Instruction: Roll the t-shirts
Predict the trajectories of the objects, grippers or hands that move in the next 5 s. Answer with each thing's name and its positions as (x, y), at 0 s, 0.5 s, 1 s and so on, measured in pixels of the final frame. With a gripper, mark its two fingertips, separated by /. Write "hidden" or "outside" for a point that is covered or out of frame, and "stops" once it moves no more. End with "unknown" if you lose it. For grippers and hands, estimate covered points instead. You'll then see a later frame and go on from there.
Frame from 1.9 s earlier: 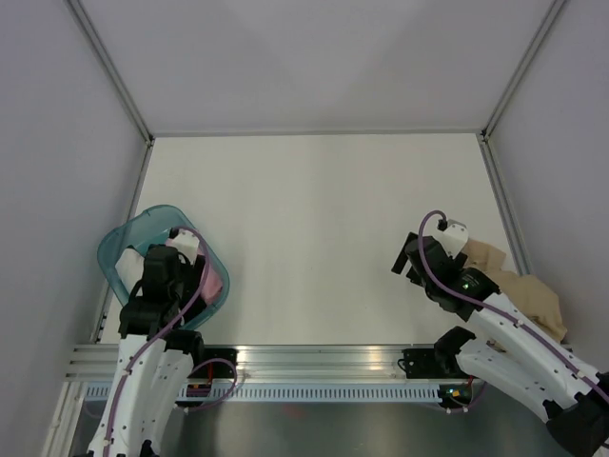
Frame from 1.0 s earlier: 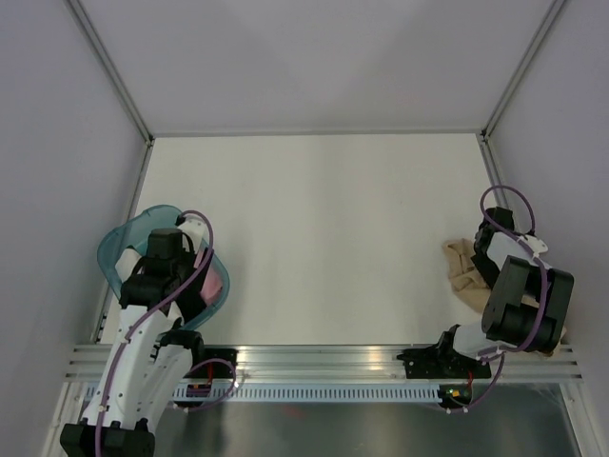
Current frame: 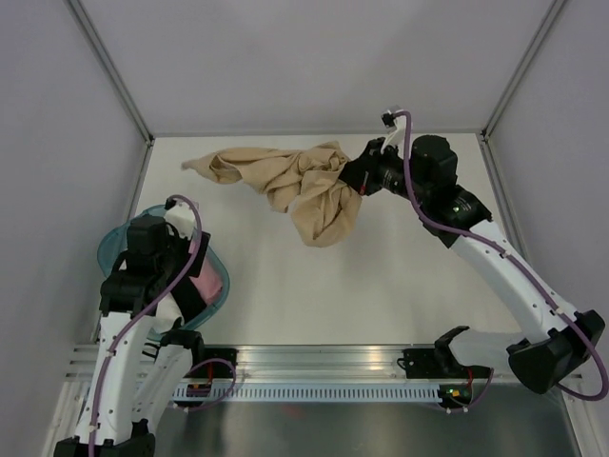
tan t-shirt: (293, 183) (294, 206) (296, 230) (297, 249) (289, 243) (290, 223) (300, 247) (311, 242) (322, 234) (330, 227) (334, 222)
robot's left gripper: (162, 243)/(197, 254) (187, 230)/(217, 243) (182, 228)/(214, 240) (172, 229)/(205, 238) (169, 231)/(203, 239) (154, 191)/(192, 200) (205, 210)/(233, 225) (257, 286)/(265, 316) (257, 294)/(257, 294) (255, 244)/(255, 244) (256, 200)/(256, 200)
robot's right gripper: (338, 169)/(338, 169) (378, 195)/(399, 199) (291, 225)/(310, 211) (284, 241)/(288, 236) (273, 213)/(273, 213) (314, 106)/(314, 106) (388, 188)/(407, 191) (356, 222)/(373, 224) (359, 224)/(359, 224) (408, 159)/(408, 159) (410, 158)/(410, 158)

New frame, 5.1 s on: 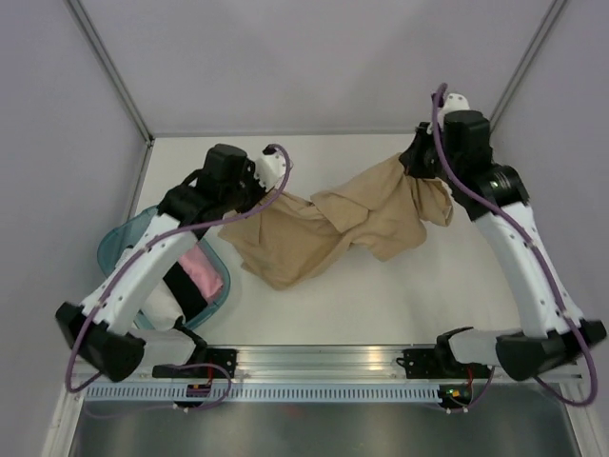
tan t-shirt: (335, 222) (322, 218) (321, 218) (321, 216) (331, 210) (341, 205) (334, 187) (342, 150) (327, 193) (322, 203) (325, 205)
robot's left gripper: (258, 193)/(258, 193) (252, 181)/(269, 199) (251, 258)/(261, 283) (261, 262)/(264, 269) (253, 230)/(253, 230) (239, 189)/(239, 189) (252, 167)/(252, 167) (228, 92)/(228, 92) (255, 230)/(259, 243) (239, 238)/(247, 254) (236, 274)/(240, 289)
robot's right gripper: (403, 157)/(403, 157) (391, 190)/(409, 194) (390, 225)/(410, 228) (397, 225)/(397, 225) (410, 158)/(410, 158) (442, 114)/(442, 114) (405, 62)/(405, 62) (484, 42)/(484, 42) (416, 226)/(416, 226) (422, 217)/(422, 217) (445, 218)/(445, 218)

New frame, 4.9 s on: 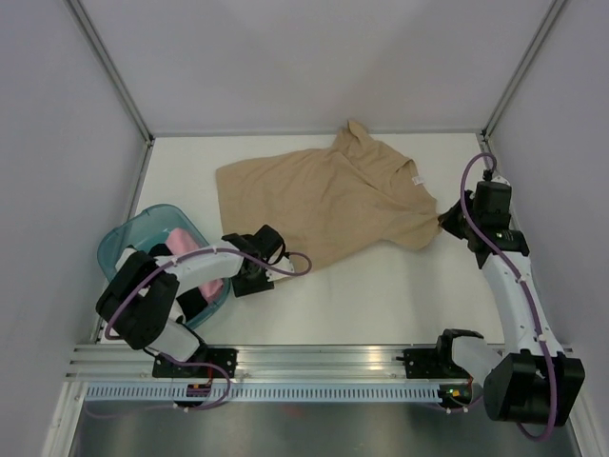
tan t-shirt: (324, 204) (331, 209) (340, 217) (344, 224) (344, 225) (357, 235) (361, 242) (360, 242) (360, 238) (360, 232) (360, 232)
robot's left gripper: (236, 272)/(240, 291) (249, 276)/(249, 276) (241, 275)/(241, 275) (238, 270)/(242, 293) (258, 248)/(266, 265) (257, 255)/(265, 271) (257, 243)/(267, 260) (241, 185)/(255, 194) (238, 185)/(250, 193) (240, 177)/(253, 184) (241, 176)/(255, 184)
robot's right gripper: (442, 218)/(442, 218) (451, 226)/(451, 226) (448, 265)/(448, 265) (477, 236)/(492, 257) (437, 241)/(437, 241) (452, 260)/(452, 260) (475, 219)/(475, 219) (383, 140)/(383, 140) (397, 153)/(397, 153) (405, 146)/(405, 146) (425, 157)/(425, 157)

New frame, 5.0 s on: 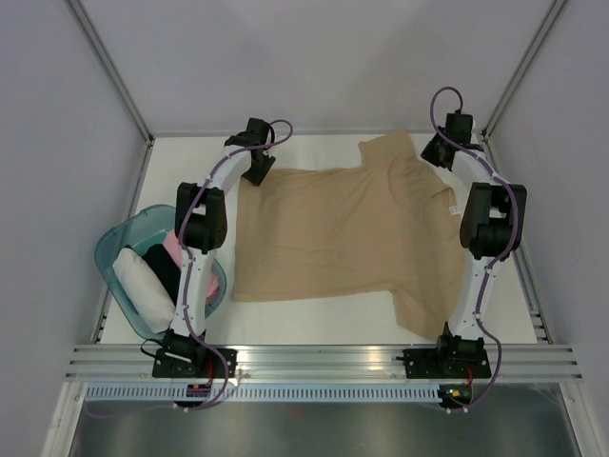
robot's left gripper: (241, 176)/(255, 184) (243, 174)/(256, 182) (252, 170)/(270, 182) (247, 242)/(259, 265) (238, 276)/(244, 299) (248, 275)/(249, 278) (243, 280)/(243, 280) (244, 274)/(244, 274) (243, 274)/(243, 274) (244, 270)/(244, 270) (243, 263)/(243, 263)
robot's right gripper: (426, 157)/(426, 157) (444, 180)/(444, 180) (457, 162)/(473, 173) (451, 256)/(474, 276) (445, 286)/(469, 310) (441, 298)/(452, 306) (437, 295)/(448, 304) (434, 295)/(448, 310) (435, 296)/(435, 296) (441, 293)/(441, 293) (444, 276)/(444, 276)

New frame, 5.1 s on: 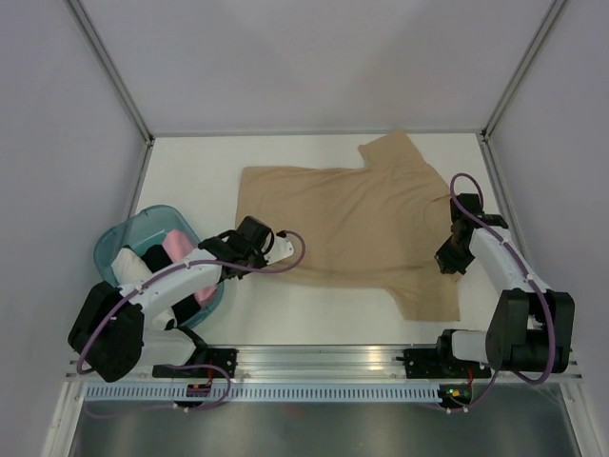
tan t-shirt: (361, 226) (363, 211) (364, 207) stops
robot's left gripper: (244, 261)/(244, 261) (243, 245)/(243, 245) (247, 239)/(247, 239) (242, 224)/(249, 232) (236, 216)/(248, 230) (237, 239)/(247, 254) (239, 221)/(248, 235) (245, 222)/(245, 222) stops
robot's right gripper: (444, 271)/(444, 271) (441, 239)/(441, 239) (437, 225)/(437, 225) (437, 209)/(451, 217) (443, 252)/(460, 262) (437, 265)/(446, 271) (443, 265)/(443, 265) (447, 252)/(447, 252) (450, 230)/(450, 230) (441, 186)/(441, 186) (431, 192)/(431, 192)

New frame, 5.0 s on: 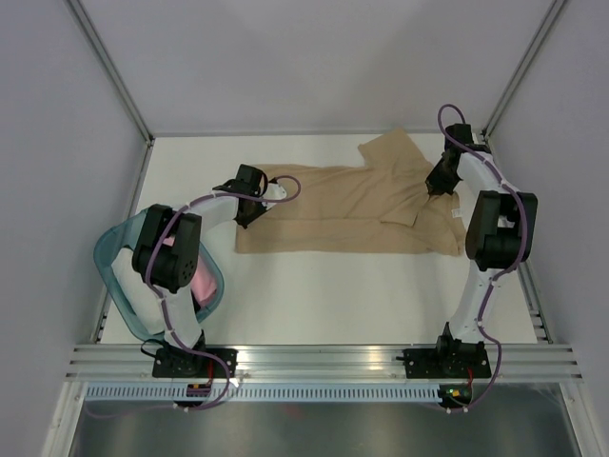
robot's left gripper: (244, 219)/(244, 219) (240, 214)/(244, 220) (238, 207)/(247, 218) (239, 224)/(248, 234) stops
robot's right gripper: (431, 193)/(431, 193) (425, 185)/(435, 191) (416, 210)/(427, 216) (402, 221)/(411, 226) (411, 222)/(411, 222) (405, 198)/(405, 198) (394, 196)/(394, 196) (381, 194)/(383, 194) (374, 181)/(385, 183) (384, 196)/(392, 197) (384, 198)/(388, 199)

